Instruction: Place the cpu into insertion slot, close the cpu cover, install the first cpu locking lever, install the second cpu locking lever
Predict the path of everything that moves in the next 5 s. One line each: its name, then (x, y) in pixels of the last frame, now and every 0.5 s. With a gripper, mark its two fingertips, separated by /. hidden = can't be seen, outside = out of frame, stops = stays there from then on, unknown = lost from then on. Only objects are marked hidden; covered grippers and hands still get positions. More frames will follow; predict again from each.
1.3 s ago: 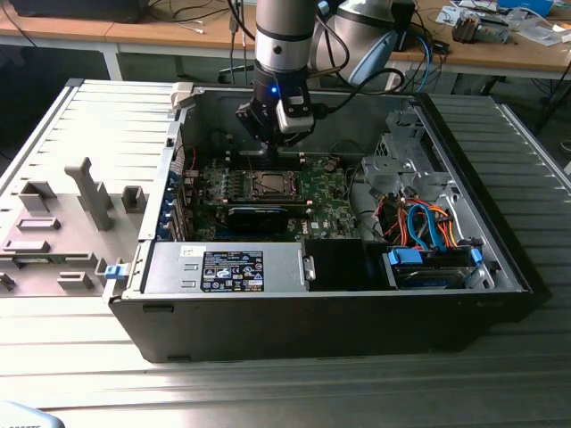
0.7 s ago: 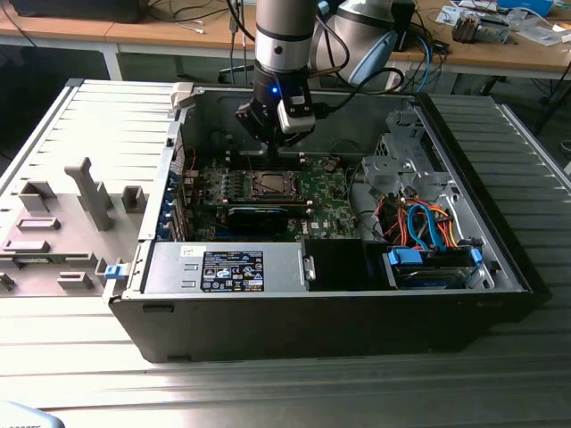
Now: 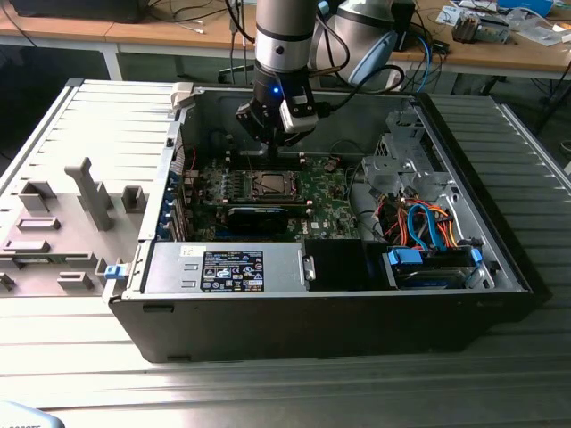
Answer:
gripper: (273, 161)/(273, 161) (273, 161)/(272, 161) (273, 161)/(272, 161) (273, 161)/(272, 161) (272, 161)/(271, 161) (270, 161)/(269, 161) (259, 161)/(259, 161) (249, 160)/(249, 160) (244, 158)/(244, 158) (241, 154)/(240, 154) (239, 150)/(239, 150)

